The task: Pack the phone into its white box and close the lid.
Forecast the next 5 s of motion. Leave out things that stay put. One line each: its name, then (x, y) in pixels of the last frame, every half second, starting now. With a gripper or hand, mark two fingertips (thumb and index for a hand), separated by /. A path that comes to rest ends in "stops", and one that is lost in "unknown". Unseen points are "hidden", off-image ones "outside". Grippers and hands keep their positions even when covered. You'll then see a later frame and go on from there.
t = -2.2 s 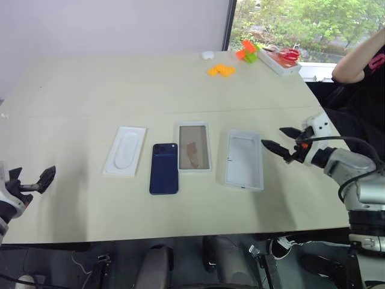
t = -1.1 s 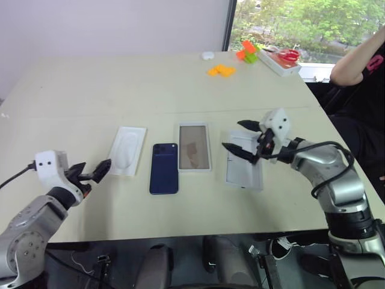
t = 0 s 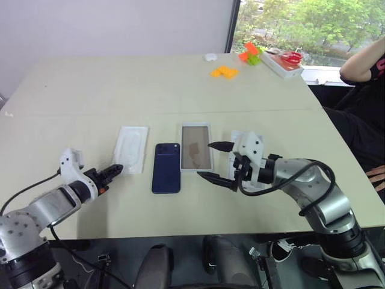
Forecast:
white moulded insert tray: (131, 150) (151, 138) (173, 129) (183, 138) (190, 142) (193, 144) (194, 146) (195, 146) (194, 146) stops
left gripper: (123, 166)/(120, 169) (139, 161)/(137, 163) (159, 153)/(157, 156) (172, 157)/(170, 160) (179, 159)/(177, 162) (182, 158)/(176, 163) (182, 158)/(171, 164) (150, 167)/(132, 157) (153, 189)/(138, 170) (153, 189)/(138, 172) (149, 185)/(133, 170)
right gripper: (197, 172)/(208, 145) (198, 171)/(209, 144) (201, 169)/(211, 142) (202, 169)/(212, 142) (202, 169)/(212, 142) (202, 169)/(212, 141) (201, 167)/(211, 140) (199, 145)/(203, 136) (190, 137)/(191, 135) (191, 133)/(192, 131) (191, 138)/(192, 135)
human hand: (376, 167)/(365, 173) (375, 167)/(365, 174) (377, 170)/(367, 178) (379, 174)/(369, 180) (376, 170)/(367, 177) (372, 165)/(363, 171) (369, 159)/(359, 165) (373, 162)/(363, 168) (375, 165)/(365, 171) (373, 164)/(362, 170) (369, 159)/(359, 165)

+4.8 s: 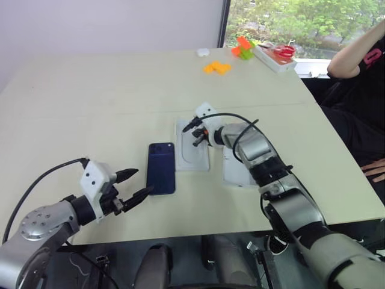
left gripper: (154, 187)/(139, 170) (141, 184)/(125, 170) (139, 187)/(123, 176) (141, 176)/(122, 177) (155, 175)/(147, 182) (161, 171)/(149, 180) (163, 169)/(150, 179) (166, 172)/(153, 182) (161, 172)/(149, 182) (159, 168)/(148, 178) (161, 163)/(149, 175)
right gripper: (192, 134)/(193, 131) (189, 143)/(191, 141) (188, 156)/(189, 154) (183, 178)/(184, 175) (179, 175)/(180, 173) (176, 173)/(178, 170) (178, 172)/(179, 169) (180, 170)/(181, 168) (176, 169)/(177, 167) stops
human hand: (372, 162)/(361, 168) (366, 155)/(356, 160) (361, 150)/(350, 155) (356, 151)/(348, 156) (365, 156)/(354, 161) (368, 155)/(356, 163) (367, 155)/(355, 162) (365, 154)/(354, 159) (362, 152)/(351, 156) (368, 160)/(357, 164) (368, 159)/(358, 163)

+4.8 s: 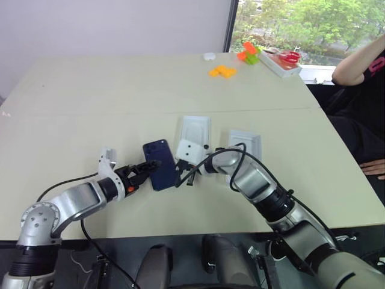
white moulded insert tray: (195, 139) (192, 139) (192, 139) (192, 139) (193, 139) (193, 139) (194, 138) (195, 138) (196, 143) (196, 154) (197, 161)
dark blue phone: (161, 165) (159, 166) (158, 166) (159, 163) (159, 163) (158, 163) (152, 154) (150, 147) (151, 147) (162, 147) (183, 155)
white box base: (195, 140) (192, 140) (192, 140) (192, 140) (193, 140) (193, 140) (194, 140) (195, 139) (196, 144) (196, 155) (197, 162)
left gripper: (161, 163)/(150, 175) (162, 164)/(148, 175) (161, 161)/(146, 172) (173, 160)/(155, 170) (165, 164)/(154, 171) (158, 168)/(154, 172) (152, 160)/(148, 164) (151, 154)/(147, 158) (152, 154)/(149, 158) (161, 156)/(157, 160) (182, 162)/(178, 165)
right gripper: (175, 167)/(176, 164) (174, 167)/(175, 165) (173, 169)/(174, 167) (173, 169)/(174, 167) (173, 169)/(174, 167) (173, 170)/(174, 167) (184, 162)/(185, 160) (191, 151)/(192, 149) (191, 155)/(192, 153) (191, 171)/(192, 169) (201, 170)/(202, 168)
human hand: (370, 161)/(360, 166) (365, 156)/(354, 160) (360, 149)/(350, 152) (360, 149)/(350, 152) (366, 154)/(356, 159) (372, 160)/(362, 166) (371, 159)/(360, 164) (368, 155)/(357, 159) (364, 149)/(354, 153) (360, 143)/(349, 146) (362, 144)/(351, 147)

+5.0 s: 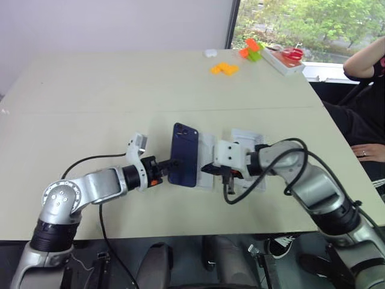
dark blue phone: (183, 155) (192, 157) (193, 158) (196, 156) (194, 159) (194, 160) (194, 161) (195, 161) (195, 162) (195, 164) (197, 165)
left gripper: (182, 162)/(178, 165) (191, 162)/(186, 165) (195, 162)/(189, 165) (199, 160)/(192, 164) (195, 161)/(182, 165) (182, 162)/(169, 162) (168, 163)/(156, 158) (160, 162)/(154, 158) (172, 169)/(169, 167) (179, 175)/(176, 173) (181, 177)/(178, 175)
right gripper: (201, 170)/(202, 168) (222, 169)/(223, 167) (223, 170)/(224, 168) (223, 171)/(224, 169) (221, 171)/(222, 169) (219, 166)/(221, 164) (218, 160)/(220, 159) (217, 156)/(218, 154) (213, 159)/(215, 156) (212, 164)/(213, 161) (215, 166)/(216, 163)
human hand: (362, 144)/(351, 147) (368, 154)/(357, 158) (370, 156)/(359, 160) (363, 147)/(352, 150) (359, 144)/(348, 147) (360, 146)/(350, 150) (363, 150)/(352, 154) (363, 150)/(352, 154) (363, 150)/(352, 153) (366, 154)/(355, 159) (366, 154)/(355, 158)

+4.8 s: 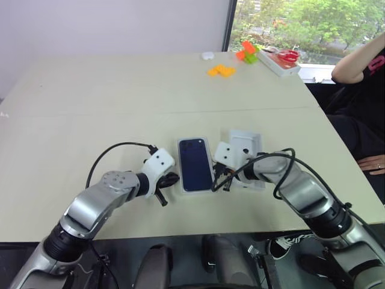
white moulded insert tray: (196, 164) (198, 164) (201, 164) (204, 164) (204, 163) (204, 163) (201, 164) (198, 163) (200, 163) (202, 163) hidden
white box base: (196, 166) (198, 166) (201, 166) (204, 165) (204, 164) (204, 164) (201, 165) (198, 164) (200, 164) stops
white box lid with phone picture: (246, 160) (247, 160) (248, 160) (248, 159) (246, 159) (242, 155) (217, 134) (171, 131) (179, 141) (187, 151) (198, 160)
left gripper: (180, 177)/(177, 175) (182, 177)/(179, 175) (183, 177)/(181, 175) (186, 175)/(183, 173) (178, 171)/(176, 169) (157, 167)/(155, 164) (151, 161)/(149, 159) (143, 151)/(141, 148) (158, 151)/(156, 149) (173, 152)/(170, 150) (188, 148)/(185, 145)
right gripper: (212, 167)/(214, 165) (219, 164)/(220, 161) (225, 160)/(227, 157) (230, 154)/(234, 149) (227, 150)/(238, 142) (217, 144)/(222, 142) (201, 125)/(206, 124) (162, 122)/(169, 121) (180, 122)/(187, 121) (199, 121)/(204, 121) (217, 127)/(225, 124)
human hand: (368, 157)/(357, 161) (363, 149)/(352, 153) (358, 142)/(347, 144) (361, 144)/(350, 146) (370, 151)/(359, 153) (363, 150)/(353, 154) (361, 143)/(350, 146) (354, 140)/(342, 143) (360, 145)/(348, 149) (366, 149)/(354, 154) (371, 150)/(360, 154)

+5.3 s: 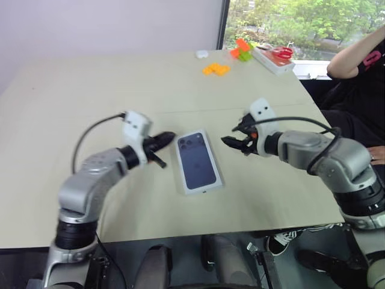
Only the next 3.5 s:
white box base: (200, 164) (205, 164) (205, 164) (206, 163) (208, 163) (211, 162) (210, 163) (208, 163)
white box lid with phone picture: (199, 161) (205, 161) (205, 161) (206, 161) (208, 161) (211, 160) (210, 161) (208, 161)
left gripper: (176, 135)/(173, 132) (162, 169)/(160, 167) (185, 167)/(183, 166) (187, 166)/(184, 164) (188, 164)/(185, 163) (188, 153)/(185, 151) (181, 146)/(178, 145) (173, 140)/(171, 138)
right gripper: (221, 138)/(238, 127) (223, 145)/(226, 143) (219, 151)/(221, 149) (219, 151)/(221, 149) (219, 151)/(221, 150) (220, 151)/(221, 149) (223, 154)/(225, 152) (227, 156)/(228, 154)
human hand: (368, 146)/(357, 149) (363, 145)/(352, 148) (360, 144)/(350, 148) (361, 146)/(351, 150) (362, 148)/(352, 152) (364, 149)/(353, 152) (361, 146)/(350, 150) (358, 144)/(348, 147)

